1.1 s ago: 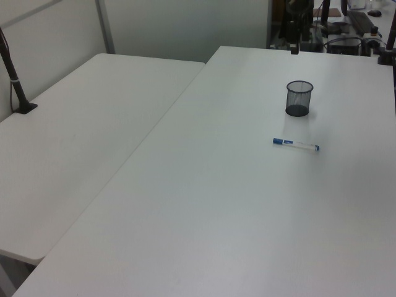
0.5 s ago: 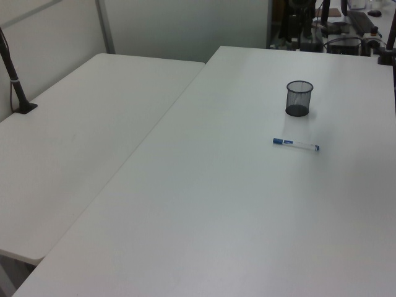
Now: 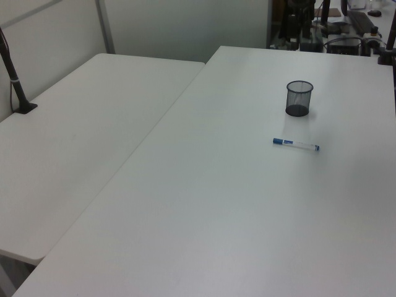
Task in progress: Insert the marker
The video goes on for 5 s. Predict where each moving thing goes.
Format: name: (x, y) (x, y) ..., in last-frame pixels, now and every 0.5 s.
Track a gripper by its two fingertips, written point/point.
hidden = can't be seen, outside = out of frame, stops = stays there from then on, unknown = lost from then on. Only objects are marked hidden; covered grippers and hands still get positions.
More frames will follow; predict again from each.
blue and white marker: (296, 144) (296, 144) (296, 144) (296, 144) (296, 144) (296, 144) (293, 128) (285, 82) (278, 46) (287, 57) (297, 72)
gripper: (305, 38)/(295, 49) (305, 40)/(294, 52) (293, 70)/(283, 80) (291, 116)/(286, 129) (283, 138)/(280, 149) (280, 140)/(279, 144) (279, 130)/(277, 134) (268, 74)/(266, 77) (267, 30)/(264, 32) (278, 42)/(274, 44) (288, 62)/(285, 64)

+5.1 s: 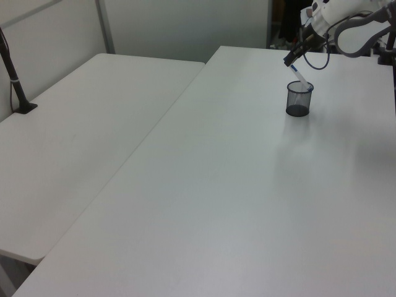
blue and white marker: (298, 75) (296, 72) (294, 70) (292, 74) (297, 89) (299, 93) stops
gripper: (288, 63)/(286, 65) (286, 59)/(284, 61) (285, 57)/(282, 59) (284, 60)/(281, 62) (289, 54)/(278, 62) (289, 49)/(275, 56) (290, 49)/(276, 56) (300, 43)/(285, 50) (315, 30)/(301, 37) (312, 29)/(300, 37) (303, 35)/(292, 45)

